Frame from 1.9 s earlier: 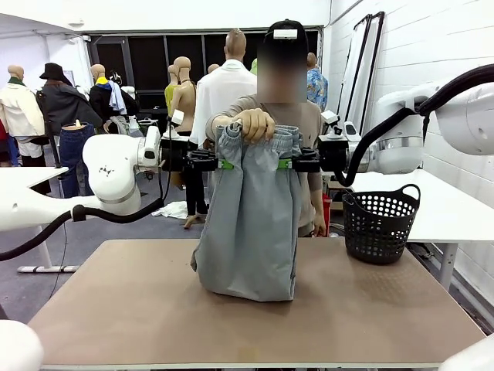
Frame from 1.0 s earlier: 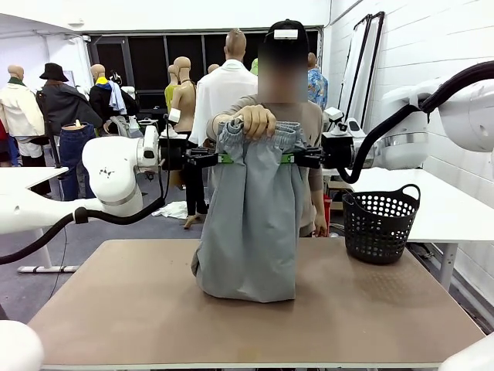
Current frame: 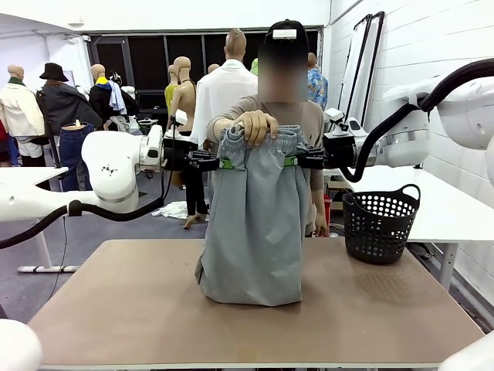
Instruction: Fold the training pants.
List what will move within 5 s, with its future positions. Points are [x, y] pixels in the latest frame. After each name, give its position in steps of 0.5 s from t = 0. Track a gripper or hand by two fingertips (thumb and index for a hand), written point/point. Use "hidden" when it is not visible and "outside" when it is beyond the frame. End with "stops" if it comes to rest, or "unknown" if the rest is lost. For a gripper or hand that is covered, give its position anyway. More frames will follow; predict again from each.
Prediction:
black perforated basket: [380, 226] [380, 226] [380, 226] [380, 226] [380, 226] [380, 226] [380, 226] [380, 226] [379, 219] [376, 201] [378, 185]
hand on the left: [266, 132]/[274, 138] [266, 129]/[276, 132] [266, 127]/[278, 126] outside outside outside outside outside outside outside outside
hand on the right: [317, 235]/[325, 237] [318, 235]/[325, 237] [319, 235]/[326, 237] [320, 235]/[326, 237] [318, 235]/[325, 237] [319, 235]/[325, 237] [331, 221]/[334, 225] [350, 198]/[349, 205] [360, 181]/[356, 188] [355, 171]/[353, 178] [354, 162]/[354, 171]

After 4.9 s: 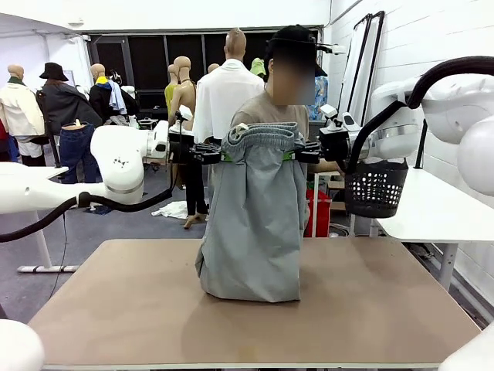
grey training pants: [253, 214] [253, 215] [252, 216] [252, 215] [250, 198] [250, 192] [249, 202] [249, 210] [247, 221] [246, 228] [247, 229]
black perforated basket: [374, 186] [392, 178] [398, 182] stops
hand on the right: [351, 163]/[350, 170] [367, 159]/[366, 173] [375, 163]/[374, 180] outside outside outside outside outside outside outside outside
robot's left gripper: [233, 158]/[233, 157] [234, 160]/[233, 159] [234, 162]/[234, 161] [234, 161]/[234, 160] [233, 144]/[232, 144] [229, 143]/[229, 142] [235, 156]/[235, 155] [238, 171]/[238, 170] [231, 190]/[231, 190] [227, 199]/[227, 199] [228, 200]/[227, 199]
robot's right gripper: [280, 155]/[280, 156] [276, 155]/[277, 156] [276, 157]/[276, 158] [275, 156]/[276, 157] [273, 142]/[273, 143] [270, 138]/[270, 139] [265, 153]/[266, 154] [263, 163]/[263, 164] [263, 180]/[263, 181] [261, 187]/[261, 188] [262, 188]/[262, 188]

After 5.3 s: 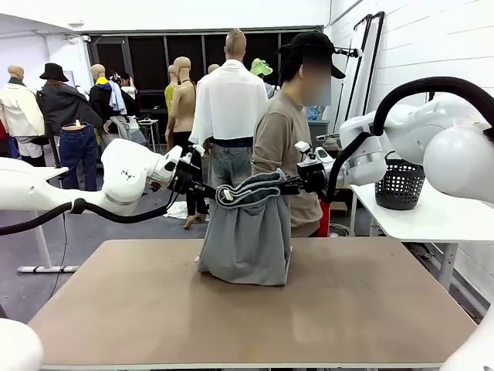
grey training pants: [247, 230] [245, 244] [244, 256] [244, 258] stops
robot's left gripper: [227, 202]/[227, 202] [223, 229]/[222, 229] [221, 251]/[220, 251] [219, 249]/[219, 249] [219, 248]/[219, 249] [219, 252]/[218, 253] [219, 255]/[218, 257] [219, 253]/[218, 255] [223, 242]/[222, 244] [224, 244]/[223, 246] [222, 250]/[222, 252]
robot's right gripper: [263, 192]/[264, 192] [261, 213]/[262, 213] [261, 231]/[262, 230] [261, 233]/[262, 233] [261, 232]/[261, 232] [261, 238]/[261, 237] [260, 242]/[260, 241] [260, 240]/[260, 239] [262, 234]/[263, 233] [263, 241]/[263, 240] [264, 244]/[263, 242]

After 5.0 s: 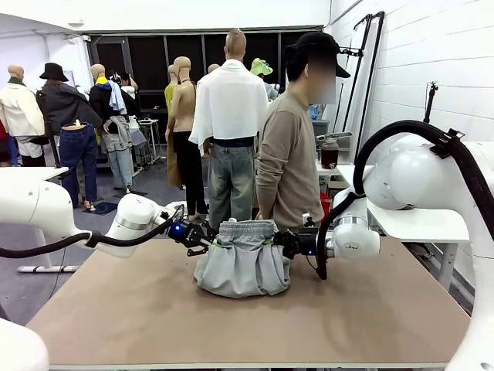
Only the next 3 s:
robot's left gripper: [222, 250]/[222, 252] [223, 252]/[222, 254] [221, 256]/[220, 258] [220, 255]/[218, 259] [217, 247]/[209, 262] [211, 237]/[197, 259] [209, 237]/[195, 259]
robot's right gripper: [264, 244]/[263, 242] [265, 247]/[264, 246] [264, 249]/[263, 247] [273, 251]/[270, 246] [283, 251]/[276, 236] [290, 246]/[279, 229] [291, 245]/[280, 229]

